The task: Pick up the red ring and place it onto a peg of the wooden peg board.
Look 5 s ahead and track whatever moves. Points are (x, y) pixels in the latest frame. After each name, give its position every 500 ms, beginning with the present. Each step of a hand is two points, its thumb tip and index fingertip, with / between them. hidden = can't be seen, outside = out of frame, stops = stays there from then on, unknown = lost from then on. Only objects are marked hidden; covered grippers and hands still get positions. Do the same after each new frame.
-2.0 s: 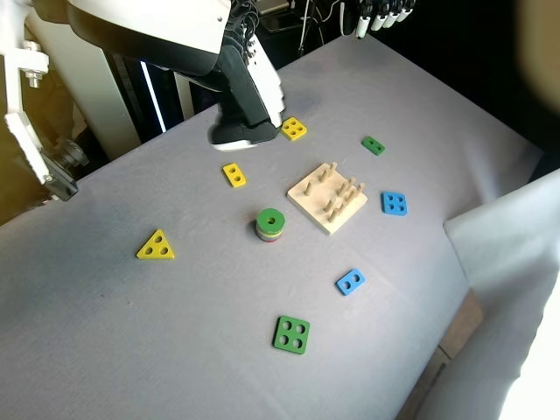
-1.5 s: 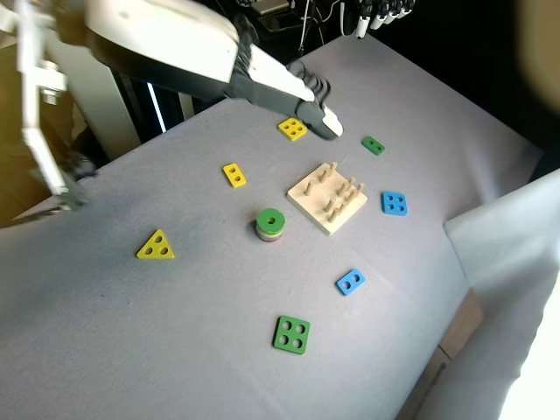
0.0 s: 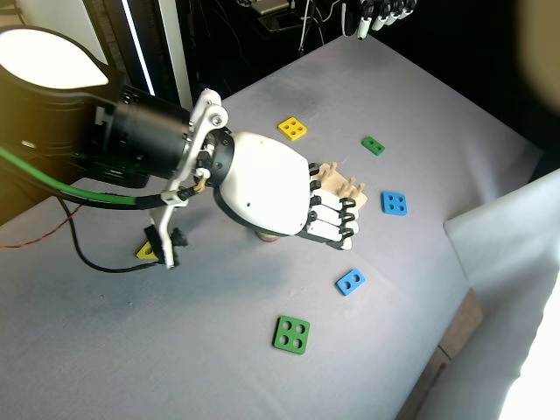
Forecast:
left robot hand: (276, 199)/(328, 207) (273, 203)/(320, 214) (270, 207)/(312, 220) (268, 210)/(304, 227) (264, 212)/(295, 227) (261, 215)/(287, 228) (261, 216)/(285, 228) (260, 218)/(283, 228) (260, 218)/(283, 228) (278, 203)/(303, 214) (295, 187)/(321, 198)

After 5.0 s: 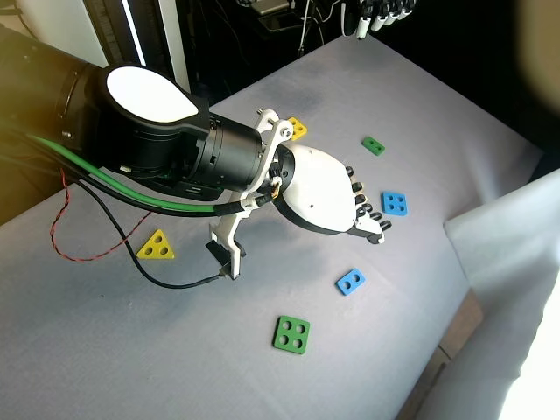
left robot hand: (295, 187)/(321, 198) (303, 170)/(326, 181) (304, 162)/(328, 172) (301, 163)/(325, 173) (300, 168)/(324, 179) (300, 170)/(324, 181) (301, 170)/(325, 180) (301, 170)/(328, 180) (300, 171)/(333, 181) (299, 172)/(338, 181) (290, 164)/(330, 177)

